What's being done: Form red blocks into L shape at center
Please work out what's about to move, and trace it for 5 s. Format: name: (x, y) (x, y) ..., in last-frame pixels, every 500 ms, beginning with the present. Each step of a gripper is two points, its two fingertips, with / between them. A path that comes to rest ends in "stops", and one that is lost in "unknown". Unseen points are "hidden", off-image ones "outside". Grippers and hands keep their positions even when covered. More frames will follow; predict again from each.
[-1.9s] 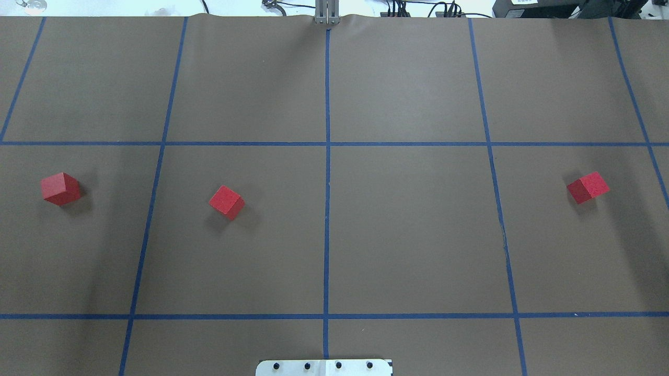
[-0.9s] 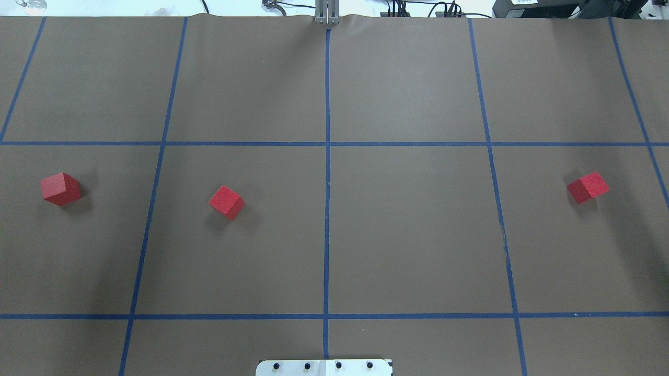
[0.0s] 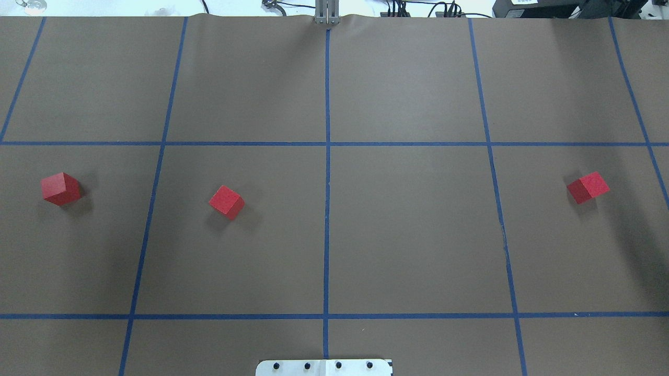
red block: (587, 188) (587, 188) (587, 188) (587, 188) (587, 188) (587, 185) (544, 178) (466, 172) (393, 192) (337, 205) (324, 211)
robot's right gripper: outside (627, 115)/(661, 103) (585, 153)/(620, 142) (583, 182)/(617, 169) (576, 192)/(608, 178) (574, 193)/(596, 183) (550, 175)/(568, 169) (445, 174)/(467, 172) (350, 199)/(373, 199) (311, 209)/(334, 209) (311, 214)/(334, 215)

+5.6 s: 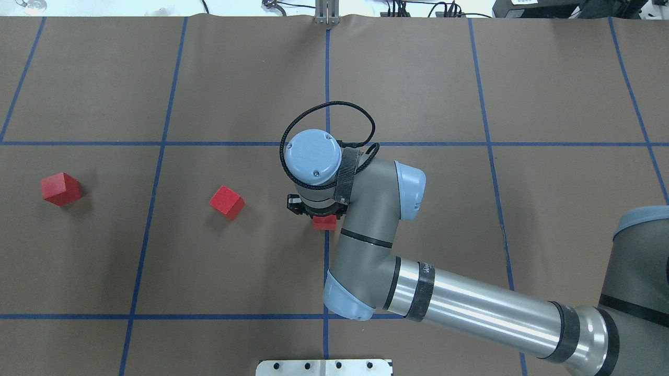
robot's left gripper: outside outside outside outside outside (24, 73)/(52, 97) (118, 108)/(144, 129) (171, 150)/(199, 171) (207, 182)/(237, 202) (210, 189)/(240, 209) (213, 192)/(242, 212)
robot's right gripper: (313, 217)/(335, 217) (311, 217)/(334, 218) (307, 217)/(338, 218) (306, 188)/(347, 190) (382, 105)/(425, 108) (532, 59)/(575, 54) (656, 97)/outside outside outside stops

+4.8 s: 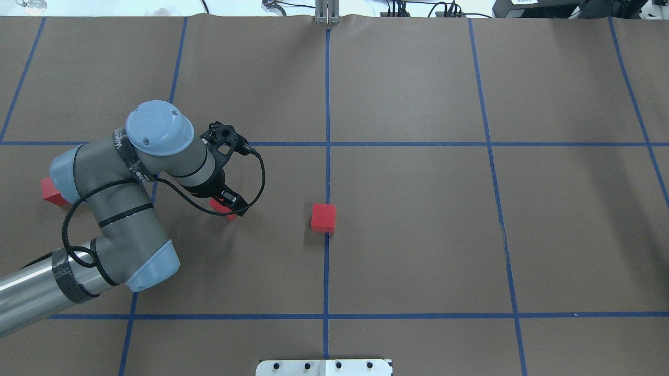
red block: (227, 203) (227, 203) (227, 204) (244, 196) (272, 179) (300, 166) (316, 173) (329, 179) (328, 183) (328, 187) (326, 191)
robot's left gripper: (211, 190)/(240, 211) (214, 192)/(243, 212) (220, 197)/(240, 210) (223, 195)/(241, 207) (243, 179)/(263, 188) (293, 158)/(316, 162) (314, 161)/(337, 163) (320, 176)/(342, 178) (319, 178)/(341, 180) (319, 183)/(341, 185) (317, 187)/(339, 188)

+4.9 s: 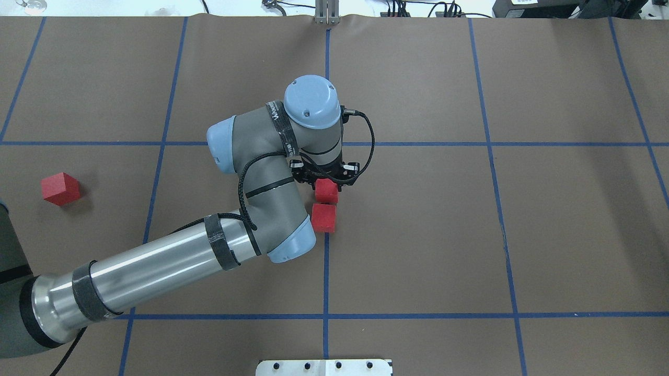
robot's left gripper: (318, 186)/(339, 187) (316, 189)/(338, 190) (314, 193)/(336, 195) (316, 197)/(338, 199) (316, 198)/(338, 199) (316, 198)/(338, 200) (316, 199)/(339, 202) (313, 199)/(341, 201) (307, 185)/(346, 190) (233, 169)/(268, 185) (98, 150)/(120, 179)

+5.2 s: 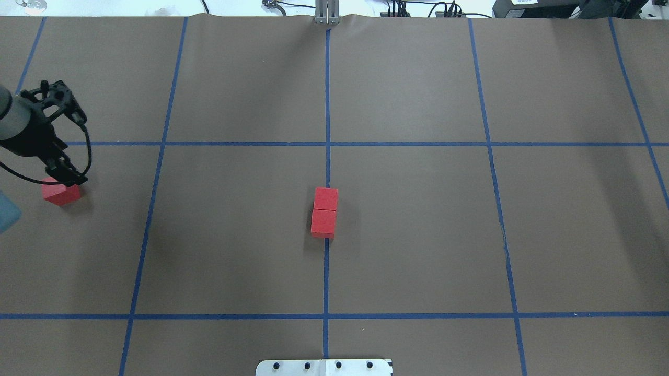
red block: (61, 189) (61, 189) (61, 189) (61, 189) (64, 190) (68, 192) (81, 182) (115, 151) (140, 121) (165, 120) (207, 137)
robot's left gripper: (66, 151)/(84, 182) (35, 165)/(46, 197) (39, 166)/(51, 198) (46, 171)/(58, 202) (50, 174)/(61, 203) (55, 178)/(64, 202) (81, 176)/(85, 193) (113, 142)/(118, 161) (132, 91)/(140, 112) (179, 108)/(181, 131) (220, 127)/(221, 149)

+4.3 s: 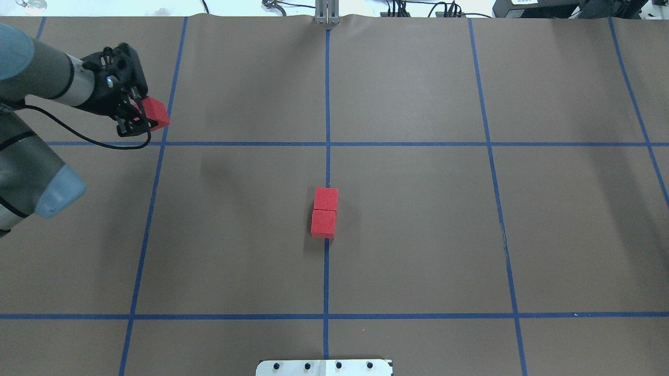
red block: (152, 115) (193, 131) (238, 152) (288, 192) (296, 196) (298, 198) (299, 199) stops
robot's left gripper: (164, 106)/(168, 128) (200, 117)/(201, 139) (264, 159)/(262, 181) (293, 181)/(290, 202) (301, 184)/(298, 205) (303, 185)/(300, 206) (305, 187)/(303, 208) (306, 189)/(303, 209) stops

